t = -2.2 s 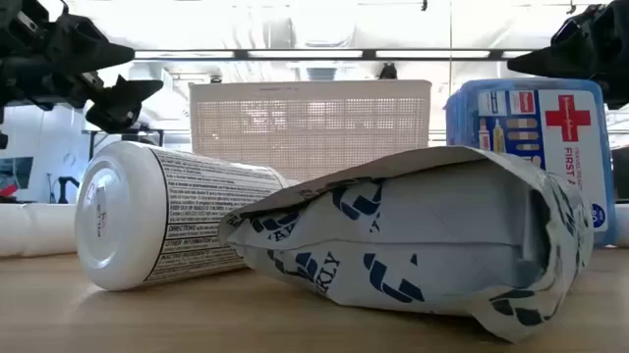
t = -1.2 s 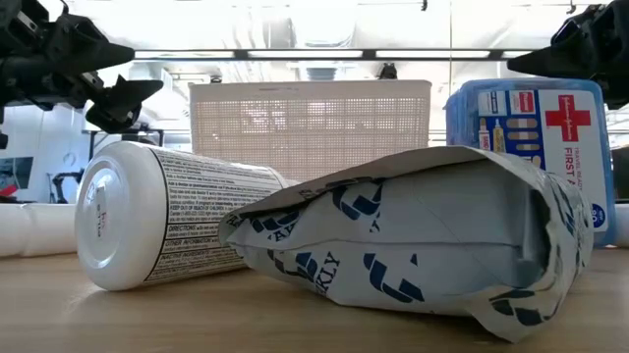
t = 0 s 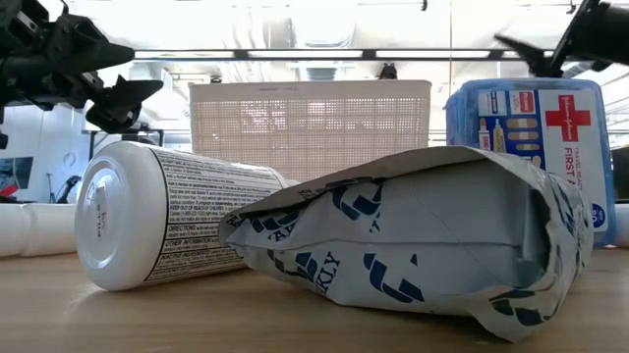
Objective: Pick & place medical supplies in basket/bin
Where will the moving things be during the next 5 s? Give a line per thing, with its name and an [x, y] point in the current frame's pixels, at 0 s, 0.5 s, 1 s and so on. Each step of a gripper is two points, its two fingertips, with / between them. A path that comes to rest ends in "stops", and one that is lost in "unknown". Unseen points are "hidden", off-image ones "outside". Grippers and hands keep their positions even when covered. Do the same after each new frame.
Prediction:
white gauze roll: [617, 225] [617, 225] [617, 225] [617, 225] [617, 225] [618, 225] [619, 225] [622, 225] [617, 206] [605, 173] [593, 140]
blue first aid kit: [532, 163] [532, 163] [532, 163] [532, 163] [527, 163] [515, 162] [504, 162] stops
robot's right gripper: outside/[494, 34] outside/[494, 7] outside/[518, 47] outside outside outside [595, 196]/outside outside outside outside [596, 146]/[614, 159]

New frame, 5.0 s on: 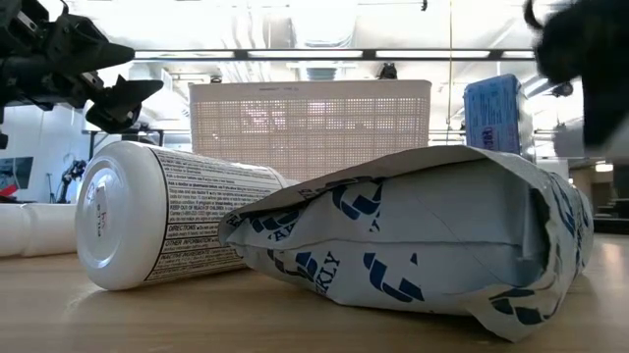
white gauze roll: [593, 140] [481, 66] [387, 11] [374, 42] [374, 68] hidden hidden hidden hidden hidden hidden
robot's left gripper: [159, 93]/[138, 68] [159, 93]/[138, 68] [159, 93]/[138, 68] [159, 93]/[138, 68] [159, 93]/[138, 68] [159, 93]/[138, 68] [164, 75]/[150, 39] [172, 71]/[165, 37] [171, 90]/[179, 64] [112, 133]/[129, 126] [4, 176]/[40, 172]
robot's right gripper: [596, 146]/[614, 159] outside [367, 10]/[377, 27] [347, 57]/[359, 69] [333, 90]/[356, 102] [343, 30]/[363, 47] [348, 21]/[369, 42] [341, 26]/[365, 49] [357, 38]/[380, 58] [375, 51]/[396, 66] [375, 52]/[395, 67]

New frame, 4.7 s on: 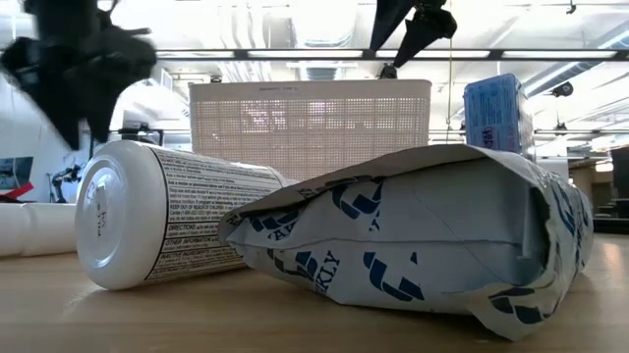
white gauze roll: [10, 230] [10, 230] [8, 231] [67, 103] [224, 10] hidden hidden hidden hidden hidden hidden
robot's left gripper: [74, 148]/[97, 145] outside/[35, 199] outside/[13, 252] [133, 88]/[150, 79] [244, 43]/[260, 39] [209, 73]/[228, 74] [158, 89]/[182, 89] [154, 157]/[176, 154] [164, 195]/[180, 194] [174, 223]/[189, 225] [180, 208]/[181, 208]
robot's right gripper: [375, 51]/[395, 66] [374, 55]/[395, 69] [374, 55]/[394, 69] [372, 46]/[393, 56] [381, 33]/[401, 44] [403, 47]/[424, 54] [400, 54]/[420, 58] [401, 55]/[421, 61] stops

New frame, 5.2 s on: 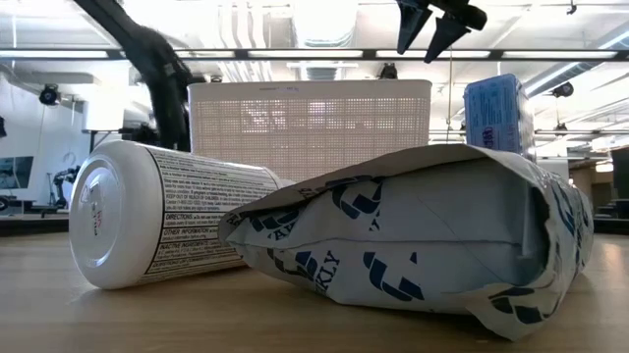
large white medicine bottle: [174, 216] [174, 216] [174, 216] [174, 216] [174, 216] [174, 216] [171, 216] [162, 215] [158, 215] [160, 215] [165, 215]
robot's left gripper: [182, 175]/[184, 175] [218, 43]/[219, 41] [274, 79]/[286, 67] [188, 41]/[204, 31] [122, 154]/[162, 137] [133, 211]/[180, 194] [136, 237]/[174, 235] [134, 131]/[143, 128] outside [277, 81]/[294, 71] [280, 31]/[296, 10]
robot's right gripper: [400, 54]/[424, 63] [400, 54]/[423, 62] [395, 46]/[417, 58] [395, 44]/[417, 56] [395, 45]/[415, 55] [396, 45]/[414, 55] [396, 45]/[414, 54] [396, 45]/[415, 54] [396, 45]/[415, 54] [413, 41]/[430, 55] [501, 34]/[475, 49]

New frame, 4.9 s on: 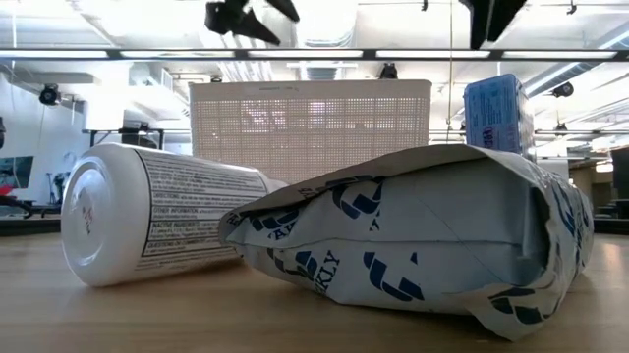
blue first aid kit: [500, 161] [500, 161] [501, 161] [521, 160] [450, 5] [346, 16] hidden hidden hidden hidden hidden
white paper packet with blue logos: [421, 238] [421, 238] [421, 238] [421, 238] [421, 238] [421, 238] [421, 238] [421, 238] [424, 238] [431, 238] [436, 238]
robot's left gripper: [279, 38]/[297, 20] [280, 20]/outside [279, 10]/outside [278, 12]/outside [278, 13]/outside outside [185, 51]/[207, 27] [160, 146]/[189, 122] [154, 184]/[188, 160] [203, 217]/[241, 204] [196, 239]/[229, 235]
robot's right gripper: [489, 43]/[472, 51] [565, 53]/[493, 64] [539, 109]/[472, 112] [546, 141]/[513, 144] outside [350, 3]/[355, 24] [315, 104]/[331, 128] [336, 68]/[351, 85] [400, 23]/[419, 40] [418, 17]/[438, 33] [417, 33]/[437, 47]

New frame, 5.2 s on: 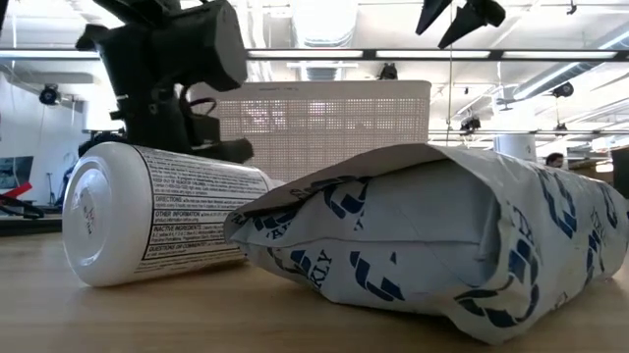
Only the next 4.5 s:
robot's left gripper: [180, 230]/[201, 230] [154, 84]/[168, 61] [240, 8]/outside [282, 92]/[302, 71] [275, 24]/outside [235, 53]/[262, 29] [202, 90]/[230, 66] [192, 89]/[218, 66] [193, 89]/[218, 67] [193, 84]/[223, 56]
robot's right gripper: [417, 35]/[437, 49] [416, 44]/[435, 56] [413, 39]/[431, 53] [472, 36]/[489, 61] [476, 78]/[490, 111] [438, 125]/[477, 158] [415, 158]/[458, 176] [404, 194]/[450, 204] [474, 133]/[460, 138] [491, 216]/[454, 203]

